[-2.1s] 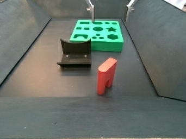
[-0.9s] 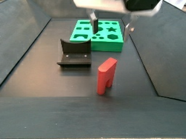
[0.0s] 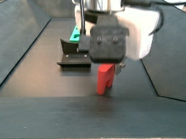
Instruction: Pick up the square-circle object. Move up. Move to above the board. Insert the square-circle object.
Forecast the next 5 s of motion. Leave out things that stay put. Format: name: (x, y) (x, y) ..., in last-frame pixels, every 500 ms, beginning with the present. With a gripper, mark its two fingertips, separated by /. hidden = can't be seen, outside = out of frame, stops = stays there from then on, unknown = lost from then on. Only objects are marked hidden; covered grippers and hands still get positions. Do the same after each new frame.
red square-circle two-legged peg: (107, 75) (107, 75) (107, 75) (108, 75) (109, 75) (108, 69) (104, 56) (95, 36) (86, 16) (89, 2) hidden
gripper: (95, 59)/(116, 72) (96, 66)/(118, 79) (99, 67)/(120, 81) (103, 69)/(113, 75) (104, 69)/(114, 74) (104, 64)/(115, 70) (100, 51)/(112, 56) (90, 30)/(103, 36) (82, 5)/(97, 10) outside outside

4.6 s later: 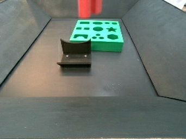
red square-circle two-legged peg: (90, 0) hidden hidden hidden hidden hidden hidden (110, 0) (113, 2) (114, 6) (114, 9)
gripper: outside outside outside outside outside outside outside outside outside (115, 1)/(115, 3) (115, 6)/(115, 8)

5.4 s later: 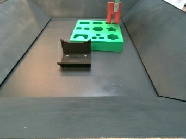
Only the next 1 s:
red square-circle two-legged peg: (114, 12) (112, 14) (112, 17)
gripper: (114, 9)/(115, 11) (112, 10)/(113, 13) (113, 14)/(114, 17)

